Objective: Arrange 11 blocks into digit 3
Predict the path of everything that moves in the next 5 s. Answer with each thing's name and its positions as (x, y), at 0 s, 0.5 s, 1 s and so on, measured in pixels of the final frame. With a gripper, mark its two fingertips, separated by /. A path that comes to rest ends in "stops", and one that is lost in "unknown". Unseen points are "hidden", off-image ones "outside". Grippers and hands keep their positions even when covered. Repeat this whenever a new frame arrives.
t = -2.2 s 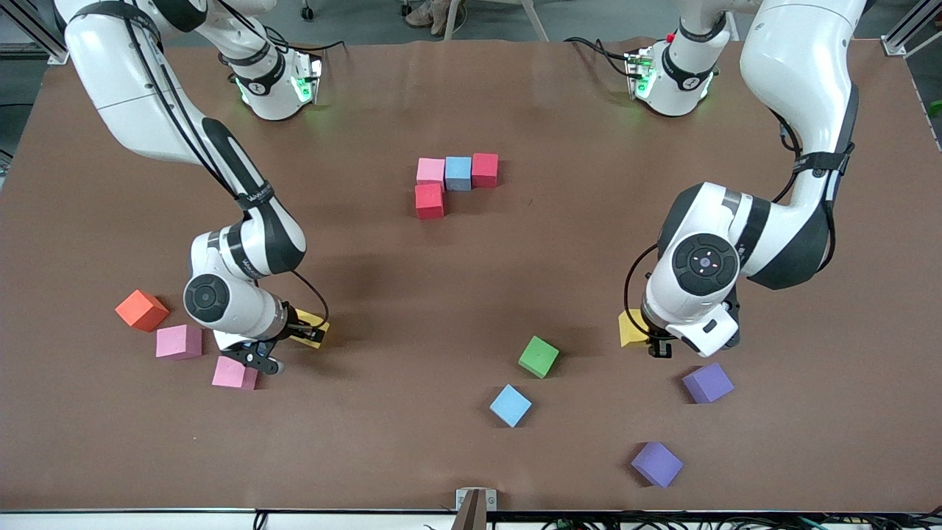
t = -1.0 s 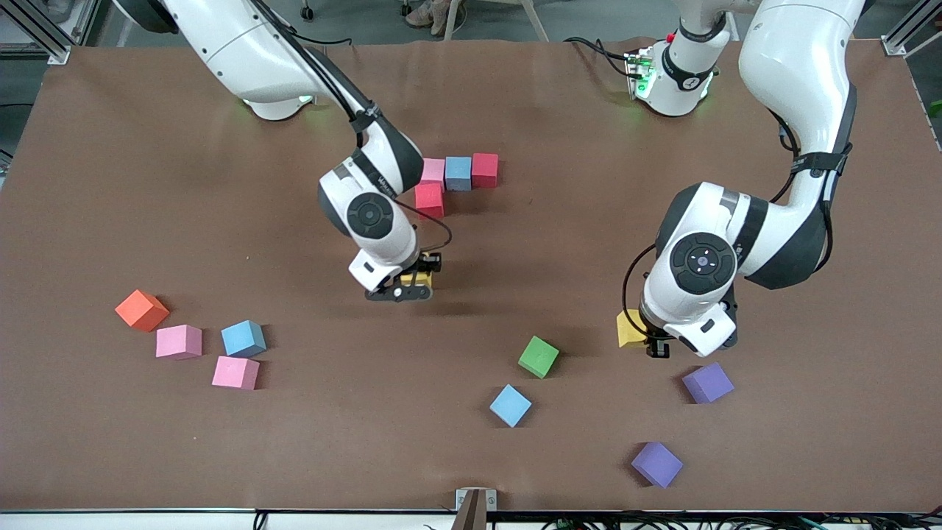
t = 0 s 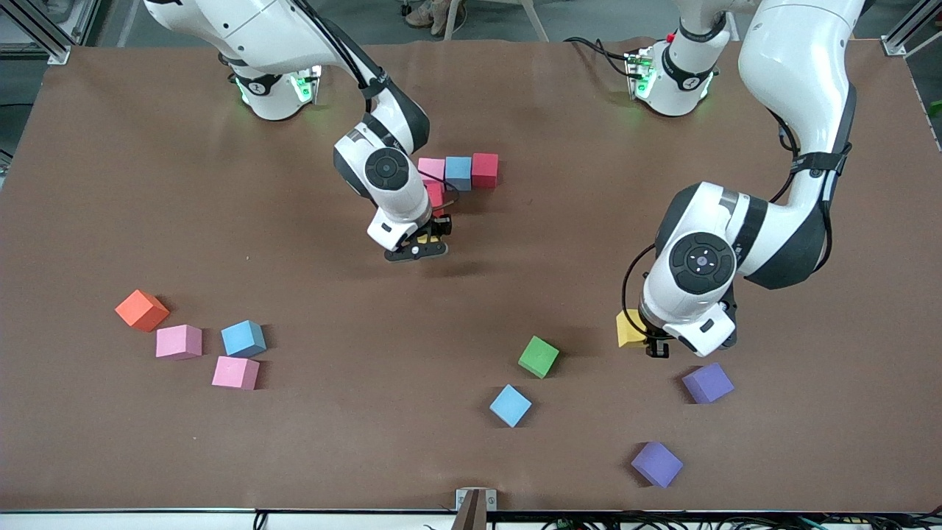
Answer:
yellow block: (634, 328) (634, 328) (633, 329) (631, 330) (631, 330) (630, 329) (605, 319) (554, 286) (508, 254) (480, 235) (467, 226)
robot's left gripper: (648, 334)/(648, 323) (648, 334)/(647, 323) (647, 336)/(646, 325) (646, 336)/(646, 325) (646, 336)/(646, 325) (645, 336)/(645, 325) (625, 328)/(624, 317) (561, 289)/(561, 279) (516, 251)/(515, 242) (485, 235)/(485, 226) (472, 226)/(472, 218)
robot's right gripper: (415, 241)/(438, 238) (423, 232)/(446, 228) (422, 230)/(444, 226) (420, 228)/(443, 224) (421, 226)/(443, 222) (418, 226)/(446, 221) (401, 240)/(441, 237) (285, 301)/(326, 313) (222, 325)/(263, 334) (207, 341)/(247, 328) (213, 344)/(252, 327)

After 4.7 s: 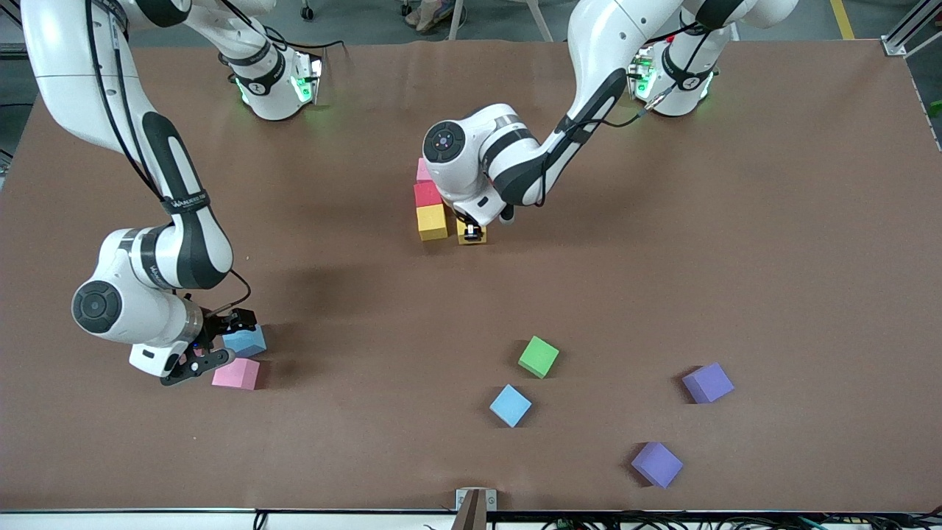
blue block: (243, 339) (243, 339) (243, 339) (243, 339) (243, 339) (244, 340) (245, 342) (251, 341) (276, 337) (327, 323) (392, 298)
robot's left gripper: (477, 228)/(477, 220) (469, 225)/(469, 216) (466, 225)/(467, 217) (464, 222)/(465, 214) (462, 222)/(463, 214) (460, 223)/(461, 215) (460, 224)/(461, 213) (454, 235)/(458, 202) (454, 232)/(463, 197) (501, 274)/(515, 237) (541, 324)/(555, 286)
robot's right gripper: (211, 344)/(251, 327) (214, 345)/(252, 326) (215, 348)/(253, 329) (216, 349)/(253, 330) (220, 350)/(257, 331) (224, 350)/(258, 333) (231, 348)/(255, 336) (240, 347)/(264, 338) (257, 343)/(282, 334) (315, 329)/(340, 324) (389, 294)/(415, 293)

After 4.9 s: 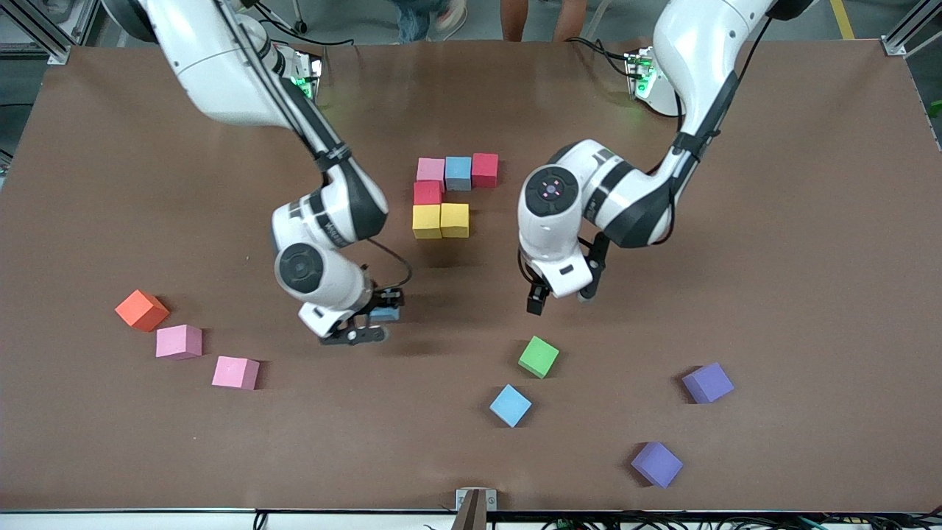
blue block: (383, 305) (416, 281) (425, 262) (427, 254) stops
green block: (539, 356) (539, 356) (539, 356) (539, 356) (539, 355) (540, 353) (540, 353) (541, 351) (541, 329) (531, 284) (512, 246)
robot's left gripper: (538, 308)/(550, 269) (538, 348)/(555, 314) (538, 372)/(556, 340) (531, 380)/(550, 347) (533, 369)/(555, 339) (535, 375)/(556, 343) (535, 373)/(555, 343) (542, 366)/(548, 357) (551, 339)/(555, 328) (543, 282)/(545, 271) (519, 246)/(519, 235)
robot's right gripper: (371, 306)/(396, 303) (407, 280)/(432, 279) (413, 258)/(437, 257) (416, 251)/(440, 249) (414, 251)/(438, 249) (414, 251)/(438, 250) (413, 251)/(437, 250) (413, 251)/(437, 249) (414, 251)/(437, 249) (404, 252)/(442, 250) (318, 281)/(359, 289)

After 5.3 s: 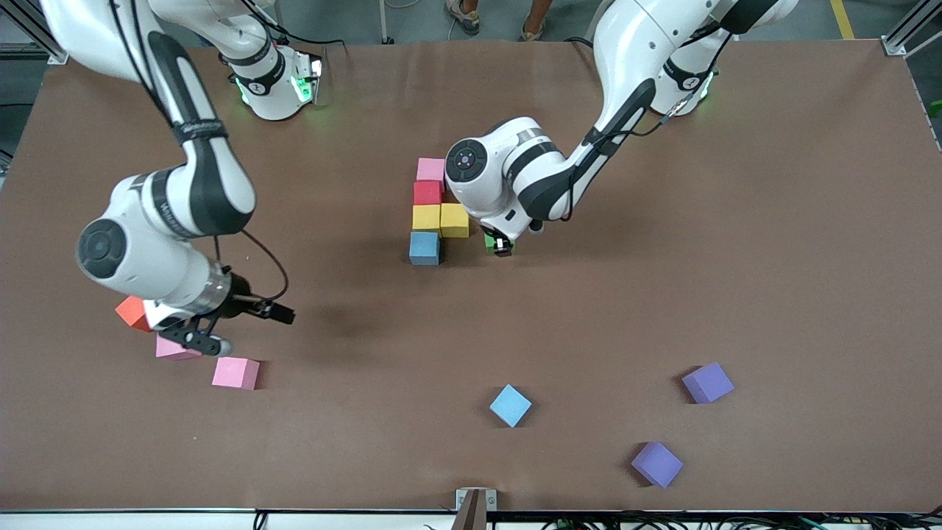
green block: (499, 236) (490, 226) (485, 221) stops
pink block: (235, 372) (235, 372) (235, 372) (235, 372) (235, 372) (236, 372) (238, 374) (248, 377) (292, 365) (353, 339) (414, 312)
robot's left gripper: (506, 241)/(505, 231) (496, 234)/(495, 224) (492, 228)/(492, 218) (489, 226)/(489, 217) (488, 228)/(489, 219) (489, 228)/(490, 217) (487, 225)/(488, 216) (485, 235)/(488, 202) (481, 233)/(485, 200) (536, 272)/(536, 235) (612, 314)/(612, 272)
robot's right gripper: (255, 306)/(293, 318) (209, 349)/(250, 348) (210, 369)/(252, 366) (203, 373)/(245, 369) (203, 375)/(244, 370) (210, 376)/(248, 372) (222, 381)/(248, 376) (228, 383)/(252, 378) (269, 373)/(293, 370) (353, 339)/(377, 338) (401, 311)/(424, 308)

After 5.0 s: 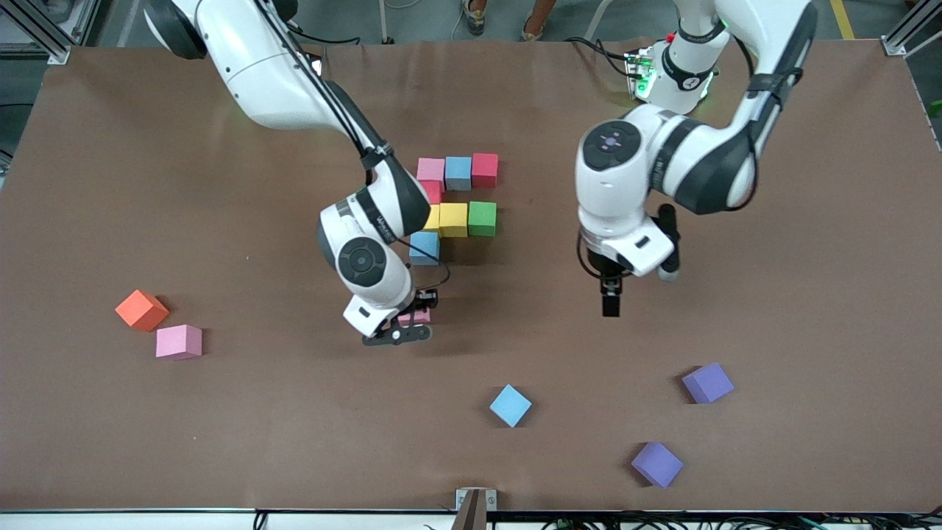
pink block: (414, 312) (427, 290) (424, 284) (426, 280) stops
robot's left gripper: (612, 314)/(612, 272) (671, 342)/(683, 298) (698, 345)/(730, 312) (718, 349)/(755, 324) (711, 377)/(747, 358) (703, 394)/(736, 376) (696, 397)/(730, 380) (702, 406)/(734, 389) (709, 403)/(743, 386) (701, 402)/(734, 385) (707, 401)/(725, 391)
robot's right gripper: (401, 311)/(424, 308) (413, 289)/(435, 286) (409, 284)/(431, 281) (413, 284)/(435, 281) (411, 280)/(434, 277) (412, 280)/(434, 277) (412, 279)/(434, 276) (412, 278)/(434, 275) (404, 275)/(440, 270) (382, 286)/(423, 283) (250, 302)/(297, 311)

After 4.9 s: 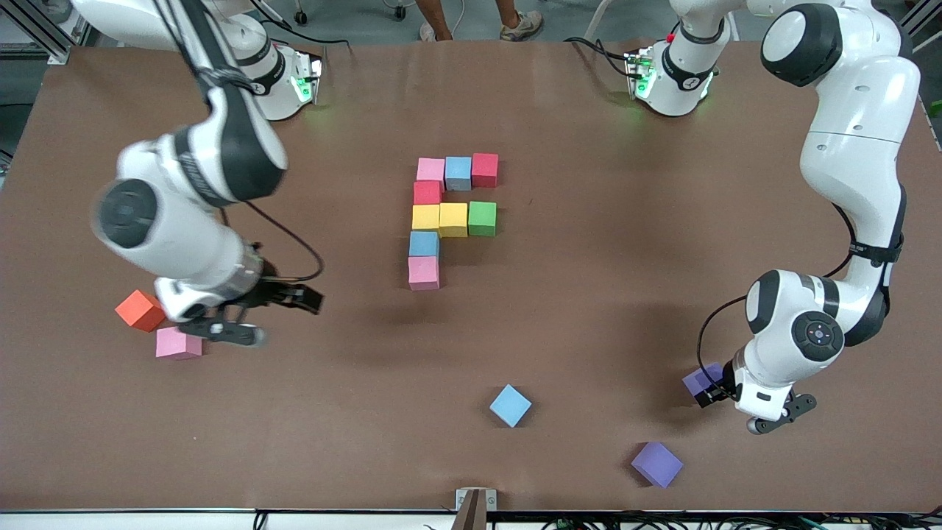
purple block: (708, 383) (700, 382) (663, 369) (609, 340) (553, 301) (520, 278) (488, 270) (468, 269) (459, 272) stops
robot's left gripper: (705, 402)/(727, 389) (705, 399)/(713, 394) (673, 384)/(679, 377) (620, 351)/(625, 341) (562, 302)/(564, 293) (530, 279)/(531, 270) (490, 266)/(491, 257) (479, 277)/(480, 269) (469, 277)/(469, 268) stops
robot's right gripper: (272, 302)/(318, 309) (72, 281)/(123, 293) outside/(54, 252) (9, 244)/(68, 249) (23, 246)/(79, 250) (18, 244)/(75, 248) (16, 244)/(74, 248) (7, 244)/(65, 247) (18, 242)/(77, 243) stops

